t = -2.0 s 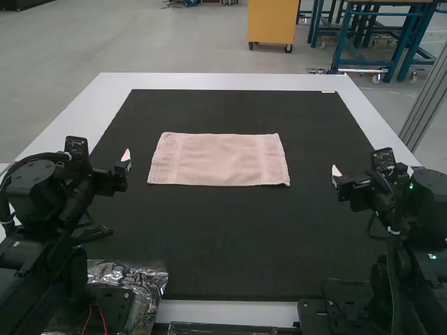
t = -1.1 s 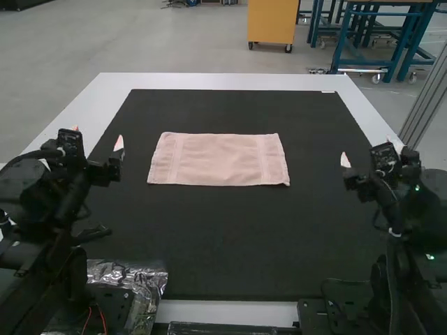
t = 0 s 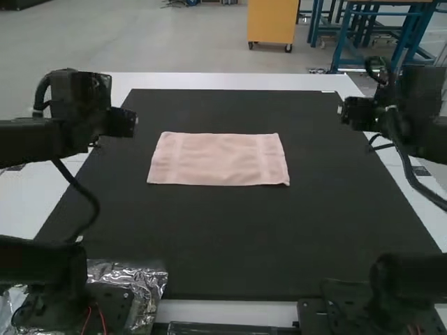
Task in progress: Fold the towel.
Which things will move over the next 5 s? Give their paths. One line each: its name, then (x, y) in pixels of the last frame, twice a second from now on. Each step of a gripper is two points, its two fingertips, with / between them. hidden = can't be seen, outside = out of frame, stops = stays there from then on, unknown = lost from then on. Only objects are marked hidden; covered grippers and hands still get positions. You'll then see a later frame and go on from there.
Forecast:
robot's left gripper: (96, 113)/(132, 117) (124, 144)/(153, 145) (131, 145)/(159, 146) (132, 150)/(158, 150) (132, 151)/(158, 150) (134, 150)/(159, 148) (153, 149)/(153, 149) (153, 145)/(153, 145) (150, 145)/(150, 145) (146, 143)/(146, 143) (142, 161)/(142, 161)
robot's right gripper: (340, 105)/(375, 104) (294, 141)/(321, 141) (281, 143)/(306, 142) (276, 145)/(300, 143) (272, 139)/(295, 138) (268, 144)/(290, 143) (279, 145)/(279, 145) (281, 141)/(281, 141) (288, 140)/(288, 140) (292, 145)/(292, 145) (294, 165)/(294, 165)

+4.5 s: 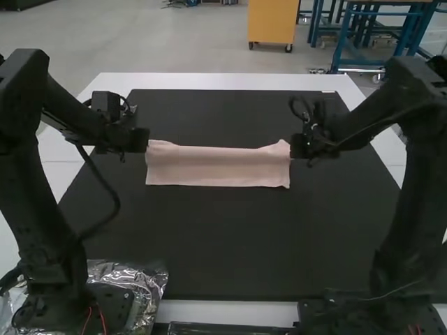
pink towel: (218, 165) (218, 168) (218, 172) (218, 175) (226, 174) (258, 170) (244, 171) (233, 172) (226, 173) stops
robot's left gripper: (146, 143)/(146, 143) (142, 161)/(142, 161) (128, 166)/(152, 167) (124, 156)/(150, 156) (124, 155)/(150, 156) (121, 148)/(148, 149) (117, 146)/(145, 147) (116, 144)/(144, 145) (116, 141)/(143, 142) (115, 141)/(143, 142) (117, 134)/(146, 136)
robot's right gripper: (292, 145)/(292, 145) (294, 165)/(294, 165) (283, 171)/(305, 171) (273, 169)/(296, 168) (282, 175)/(282, 175) (326, 154)/(326, 154) (262, 151)/(262, 151) (226, 155)/(226, 155) (192, 154)/(208, 150) (210, 144)/(210, 144) (218, 165)/(218, 165)

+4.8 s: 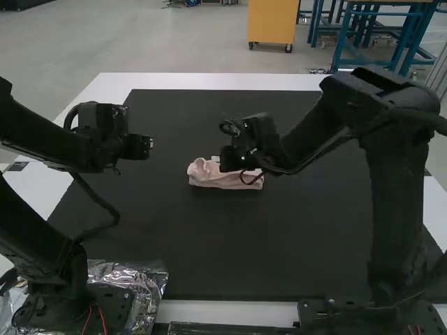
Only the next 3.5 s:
robot's left gripper: (120, 139)/(148, 141) (116, 131)/(145, 133) (94, 77)/(132, 79) (50, 34)/(99, 37) outside outside/(50, 52) (69, 138)/(111, 139) (78, 156)/(114, 151)
robot's right gripper: (212, 156)/(212, 156) (221, 171)/(221, 171) (232, 84)/(254, 85) outside outside (418, 42)/outside (367, 137)/(412, 138) (350, 162)/(391, 159)

